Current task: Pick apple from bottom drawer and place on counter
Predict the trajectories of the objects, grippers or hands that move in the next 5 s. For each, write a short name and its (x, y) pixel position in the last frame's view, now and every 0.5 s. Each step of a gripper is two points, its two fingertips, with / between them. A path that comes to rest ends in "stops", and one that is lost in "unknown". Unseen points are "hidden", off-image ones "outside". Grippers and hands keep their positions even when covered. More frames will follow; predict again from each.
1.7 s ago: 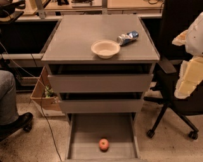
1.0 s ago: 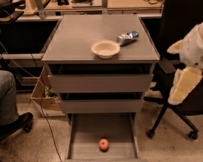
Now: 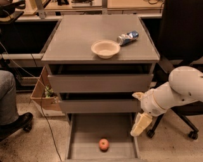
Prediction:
robot gripper with yellow fingers: (133, 134)/(133, 95) (131, 135)/(133, 95) (123, 140)/(128, 103) (114, 145)/(120, 112) (107, 149)/(115, 118) (102, 151)/(113, 122) (101, 151)/(113, 123) (103, 154)/(114, 128) (104, 156)/(115, 131) (103, 156)/(115, 133) (100, 152)/(112, 132)

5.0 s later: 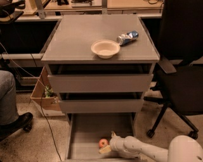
red apple: (104, 144) (104, 144) (104, 143) (104, 140) (106, 136) (111, 131) (122, 127) (121, 127) (122, 122) (126, 114) (129, 108)
robot gripper with yellow fingers: (100, 152)/(112, 132) (98, 151)/(110, 132) (98, 149)/(108, 134) (99, 146)/(106, 135) (100, 141)/(108, 130) (105, 136)/(113, 126) (115, 132)/(122, 121) (115, 132)/(121, 121) (116, 128)/(123, 115) (119, 120)/(127, 108) (121, 114)/(129, 100)

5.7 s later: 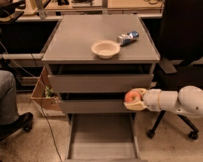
red apple: (133, 98) (131, 89) (133, 74) (133, 58) (134, 45) (134, 38) (136, 41) (137, 44) (137, 44) (134, 42) (133, 42)
robot gripper with yellow fingers: (124, 104)/(132, 90) (123, 96)/(130, 80) (123, 83)/(131, 65) (124, 67)/(132, 48) (124, 53)/(133, 36) (125, 45)/(135, 31) (127, 47)/(137, 34) (129, 48)/(138, 36) (128, 48)/(138, 36) (126, 53)/(141, 34) (133, 54)/(149, 34)

